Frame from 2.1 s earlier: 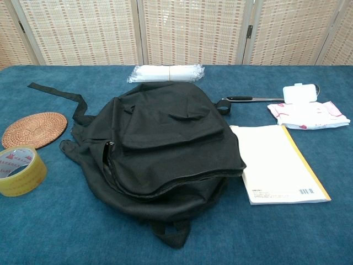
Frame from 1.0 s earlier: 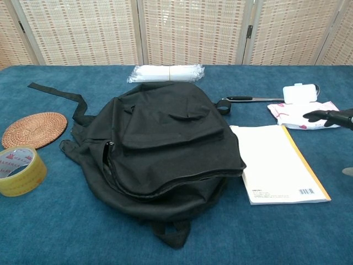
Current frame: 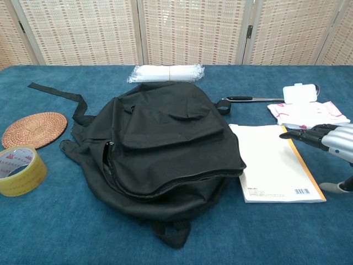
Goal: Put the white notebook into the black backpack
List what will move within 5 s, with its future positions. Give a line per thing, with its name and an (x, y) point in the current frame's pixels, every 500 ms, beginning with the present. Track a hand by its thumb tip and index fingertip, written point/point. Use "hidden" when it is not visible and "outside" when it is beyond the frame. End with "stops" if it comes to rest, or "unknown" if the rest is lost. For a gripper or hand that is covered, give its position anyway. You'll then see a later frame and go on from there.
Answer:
white notebook: (270, 162) (264, 159) (256, 153) (255, 153) (253, 151) (254, 149) (267, 136) (302, 86) (335, 32) (345, 29) (349, 35)
left robot hand: outside outside outside outside outside outside outside outside (54, 166)/(94, 110) (117, 200)/(157, 152) (147, 195)/(173, 161)
right robot hand: (319, 187)/(279, 136) (307, 183)/(270, 142) (291, 172)/(261, 135) (286, 174)/(260, 151) (274, 171)/(252, 150) (273, 168)/(263, 156) (286, 147)/(281, 138) (301, 120)/(298, 113) outside outside outside

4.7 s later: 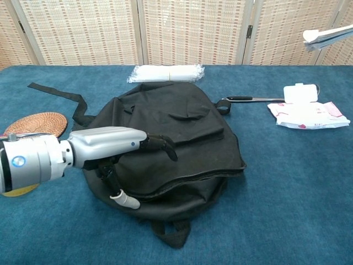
white notebook: (347, 32) (350, 37) (342, 40) (315, 49) (254, 82) (192, 119) (156, 140) (160, 136) (170, 131) (176, 128) (177, 130)
black backpack: (158, 150) (158, 150) (158, 149) (157, 146) (158, 139) (159, 133) (159, 129) (159, 127) stops
left robot hand: (138, 205)/(176, 160) (153, 187)/(171, 161) (155, 157)/(162, 139) (151, 111)/(151, 98) (148, 80)/(148, 67) (147, 62)/(148, 50) (146, 56)/(146, 44) (143, 53)/(143, 41) (140, 53)/(141, 41) (139, 52)/(140, 40) (137, 51)/(138, 40)
right robot hand: outside outside outside outside outside (217, 117)/(218, 106) (178, 139)/(178, 131) (178, 142)/(177, 135) (185, 140)/(185, 133) (192, 134)/(178, 99) (201, 139)/(179, 86)

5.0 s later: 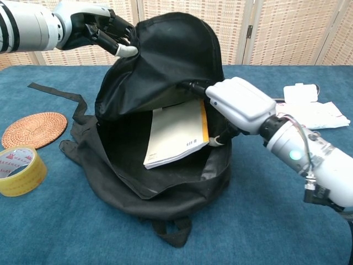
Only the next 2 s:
black backpack: (158, 125) (158, 140) (158, 150) stops
left robot hand: (137, 51)/(138, 40) (135, 74)/(143, 56) (108, 82)/(121, 58) (70, 74)/(82, 45) outside
right robot hand: (201, 139)/(179, 86) (275, 139)/(248, 72) (319, 140)/(290, 64) outside outside

